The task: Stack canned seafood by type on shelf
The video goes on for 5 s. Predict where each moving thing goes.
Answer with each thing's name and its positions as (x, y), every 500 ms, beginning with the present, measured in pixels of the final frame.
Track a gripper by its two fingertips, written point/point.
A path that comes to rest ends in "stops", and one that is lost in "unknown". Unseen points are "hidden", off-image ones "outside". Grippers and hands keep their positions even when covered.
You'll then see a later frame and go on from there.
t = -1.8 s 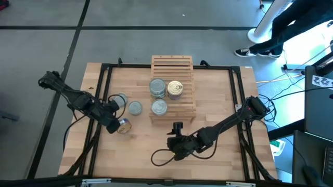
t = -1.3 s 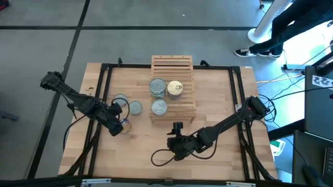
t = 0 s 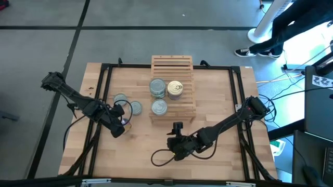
gold-lid can with pink and blue label: (123, 126) (123, 126) (123, 126) (124, 126) (124, 125) (129, 125) (140, 124) (151, 123) (157, 122) stops
robot's left gripper: (118, 120)/(122, 127) (118, 120)/(122, 127) (118, 121)/(123, 128) (119, 121)/(124, 128) (120, 123)/(124, 130) (121, 124)/(123, 129) (125, 125)/(127, 130) (149, 120)/(149, 126) (157, 119)/(157, 127) stops
robot's right gripper: (167, 143)/(167, 134) (167, 143)/(167, 134) (167, 143)/(167, 134) (167, 144)/(167, 135) (167, 144)/(167, 135) (173, 140)/(172, 131) (182, 133)/(183, 123) (183, 127)/(184, 118) (171, 127)/(171, 118) (163, 130)/(163, 121) (159, 125)/(159, 116)

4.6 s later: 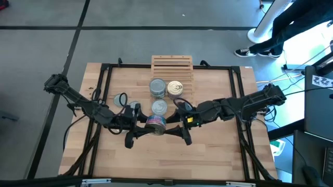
gold-lid can with pink and blue label: (156, 125) (158, 121) (160, 122) (170, 119) (181, 112) (185, 109) (181, 113) (181, 110) stops
robot's left gripper: (157, 121)/(156, 128) (158, 118)/(158, 126) (158, 119)/(158, 128) (158, 119)/(158, 129) (158, 120)/(157, 130) (157, 121)/(157, 130) (162, 124)/(162, 134) (178, 109)/(180, 119) (182, 108)/(185, 117) stops
robot's right gripper: (162, 131)/(161, 121) (158, 126)/(159, 117) (159, 128)/(159, 120) (169, 126)/(170, 119) (184, 120)/(186, 114) (187, 114)/(189, 108) (181, 115)/(182, 111) (181, 114)/(183, 110) (180, 114)/(182, 111) (179, 115)/(182, 110) (182, 113)/(184, 108)

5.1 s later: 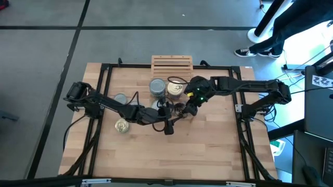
robot's left gripper: (181, 107)/(183, 116) (180, 107)/(183, 116) (181, 105)/(184, 114) (180, 103)/(183, 112) (180, 104)/(183, 113) (178, 102)/(181, 111) (177, 104)/(179, 113) (175, 110)/(177, 118) stops
robot's right gripper: (182, 112)/(184, 107) (186, 112)/(189, 106) (186, 112)/(189, 106) (185, 113)/(187, 107) (185, 113)/(187, 108) (182, 114)/(183, 110) (179, 114)/(180, 110) (179, 118)/(179, 113) (179, 119)/(178, 114) (177, 118)/(176, 113) (175, 117)/(175, 110)

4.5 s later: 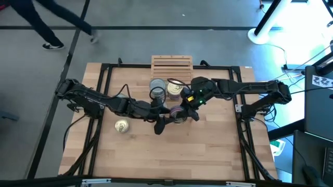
gold-lid can with pink and blue label: (178, 114) (178, 113) (178, 112) (177, 110) (178, 109) (176, 111) (176, 110) (177, 106) stops
robot's left gripper: (173, 113)/(175, 120) (174, 113)/(175, 119) (173, 112)/(175, 118) (173, 109)/(176, 112) (172, 109)/(175, 111) (171, 112)/(175, 113) (171, 111)/(174, 113) (171, 107)/(175, 108) stops
robot's right gripper: (177, 118)/(176, 113) (175, 117)/(175, 110) (182, 118)/(182, 109) (185, 110)/(186, 100) (184, 110)/(185, 99) (191, 112)/(192, 100) (192, 111)/(193, 99) (188, 111)/(189, 98) (179, 111)/(180, 99) (182, 110)/(184, 98) (182, 111)/(184, 98)

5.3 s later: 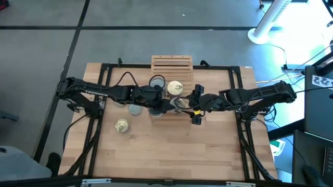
gold-lid can with pink and blue label: (177, 105) (177, 105) (177, 104) (176, 104) (176, 104) (176, 105) (175, 109) (176, 110) (175, 110) (174, 110) (172, 112)
robot's right gripper: (182, 111)/(183, 99) (179, 112)/(181, 99) (179, 108)/(182, 96) (179, 113)/(180, 100) (176, 116)/(177, 103) stops

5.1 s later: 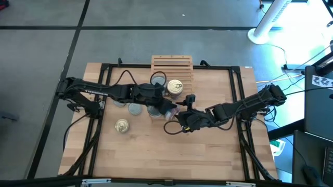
gold-lid can with pink and blue label: (172, 113) (169, 133) (164, 136) (159, 139) stops
robot's left gripper: (172, 103)/(177, 106) (172, 103)/(177, 106) (172, 101)/(175, 106) (162, 104)/(163, 113) (148, 120)/(149, 130) (148, 126)/(148, 137) (149, 128)/(150, 138) (145, 140)/(150, 148) (147, 135)/(154, 142) (147, 138)/(154, 142) (150, 138)/(155, 142)
robot's right gripper: (175, 114)/(176, 102) (174, 114)/(176, 102) (176, 115)/(177, 103) (179, 115)/(180, 103) (182, 122)/(183, 109) (185, 134)/(185, 120) (184, 138)/(184, 124) (179, 145)/(180, 133) (173, 154)/(174, 143) (180, 154)/(180, 142) (190, 151)/(192, 141)

